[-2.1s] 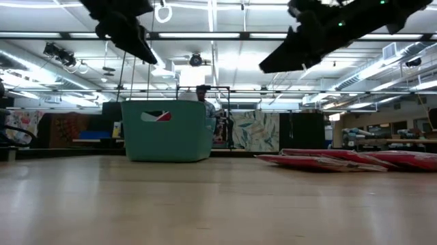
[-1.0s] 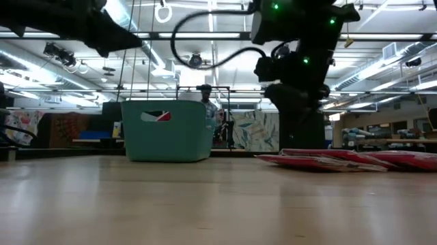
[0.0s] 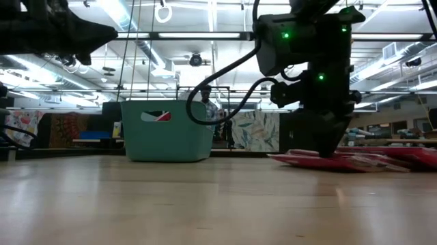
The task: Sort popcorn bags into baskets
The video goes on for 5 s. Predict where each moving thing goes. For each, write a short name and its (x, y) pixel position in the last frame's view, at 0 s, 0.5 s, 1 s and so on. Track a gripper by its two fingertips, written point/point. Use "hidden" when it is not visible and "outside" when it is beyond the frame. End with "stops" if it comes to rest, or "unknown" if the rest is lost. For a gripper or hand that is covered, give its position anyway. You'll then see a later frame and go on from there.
red popcorn bag: (346, 159) (328, 144) (286, 110) (236, 91) (194, 99) (178, 116) (173, 135) hidden hidden hidden hidden
red popcorn bag: (336, 163) (328, 164) (317, 166) (314, 166) stops
red popcorn bag: (397, 157) (395, 160) (390, 162) stops
robot's left gripper: (118, 34)/(117, 31) (117, 43)/(116, 42) (117, 50)/(117, 49) (117, 51)/(117, 50) (117, 52)/(117, 51) (117, 51)/(116, 49) (117, 52)/(116, 51) (117, 53)/(116, 52) (116, 55)/(116, 54) stops
robot's right gripper: (327, 161)/(331, 157) (311, 139)/(311, 139) (271, 87)/(271, 87) (235, 71)/(235, 71) (192, 74)/(192, 74) (178, 100)/(178, 99) (186, 104)/(183, 96) (210, 101)/(210, 94) (236, 112)/(238, 107) (258, 134)/(256, 123) (303, 172)/(297, 156)

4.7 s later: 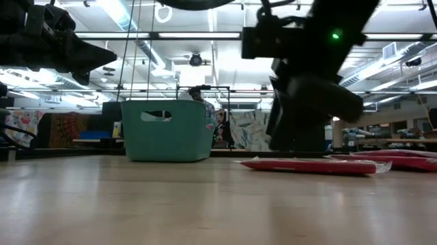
red popcorn bag: (314, 166) (312, 165) (306, 158) (283, 138) (250, 124) (216, 114) (185, 112) (183, 120) stops
robot's right gripper: (275, 148)/(272, 135) (306, 175)/(301, 159) (305, 167)/(304, 166) (273, 134)/(273, 133) (242, 100)/(242, 100) (196, 80)/(196, 79) (195, 92)/(192, 86) (205, 96)/(202, 87) (227, 123)/(226, 116) (217, 124)/(215, 117) (214, 125)/(213, 118)

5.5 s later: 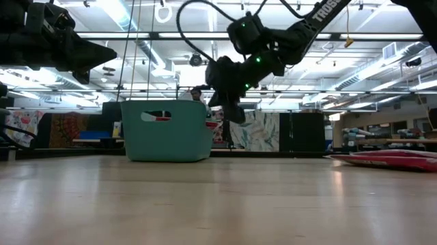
red popcorn bag: (183, 122) (183, 122) (183, 122) (183, 122) (182, 123) (182, 124) (182, 125) (179, 119) (174, 109) (167, 98) (164, 108)
robot's right gripper: (209, 104)/(209, 104) (200, 96)/(201, 94) (175, 86)/(176, 82) (192, 115)/(192, 107) (191, 122)/(192, 115) (195, 118)/(193, 110) (199, 130)/(196, 122) (198, 126)/(197, 125) (191, 105)/(190, 103) (185, 91)/(184, 89) (184, 98)/(182, 94)

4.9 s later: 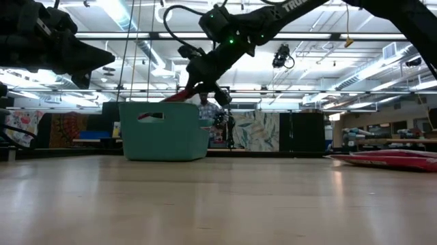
red popcorn bag: (164, 106) (166, 114) (167, 121) stops
red popcorn bag: (389, 163) (389, 163) (389, 163) (389, 163) (389, 163) (389, 163) (388, 163) (317, 150) (243, 114) (204, 106) (182, 116)
robot's right gripper: (184, 96)/(182, 93) (188, 101)/(184, 91) (209, 90)/(208, 79) (228, 102)/(229, 92) (298, 140)/(302, 132) (365, 164)/(370, 151) (385, 174)/(387, 163) (327, 149)/(327, 149) (246, 89)/(246, 89) (192, 85)/(192, 85) (186, 89)/(185, 88)

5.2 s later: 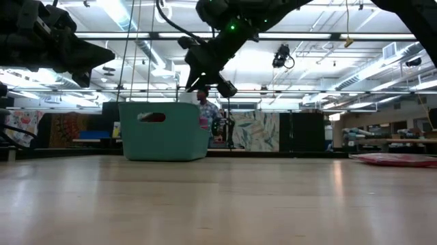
red popcorn bag: (397, 160) (397, 160) (397, 160) (397, 160) (397, 160) (397, 160) (397, 160) (392, 159) (364, 152) (254, 103) (224, 101)
robot's right gripper: (188, 91)/(186, 88) (211, 87)/(210, 79) (245, 116)/(245, 110) (303, 131)/(303, 125) (352, 127)/(357, 122) (367, 145)/(375, 136) (359, 160)/(373, 149) (370, 166)/(376, 160) (341, 151)/(341, 150) (248, 89)/(248, 89) (200, 81)/(200, 81)

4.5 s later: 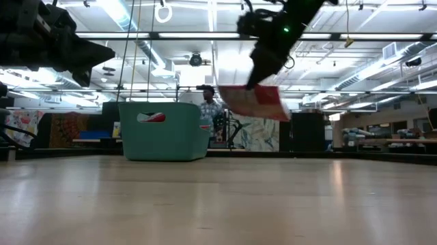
red popcorn bag: (254, 103) (224, 101) (194, 99) (171, 108) (173, 115) (173, 118) stops
robot's left gripper: (115, 55)/(114, 54) (115, 55)/(114, 53) (114, 56)/(114, 54) (114, 56)/(114, 54) (115, 57)/(114, 56) (115, 56)/(114, 55) (113, 51)/(112, 49) (113, 51)/(112, 49) (108, 43)/(107, 41) (114, 42)/(113, 41) (115, 40)/(115, 40)
robot's right gripper: (248, 89)/(248, 89) (200, 81)/(200, 81) (181, 83)/(181, 83) (175, 99)/(175, 99) (177, 107)/(172, 100) (185, 100)/(180, 89) (201, 88)/(200, 81) (233, 88)/(235, 83) (256, 100)/(258, 95) (267, 93)/(272, 96) (278, 84)/(281, 94)

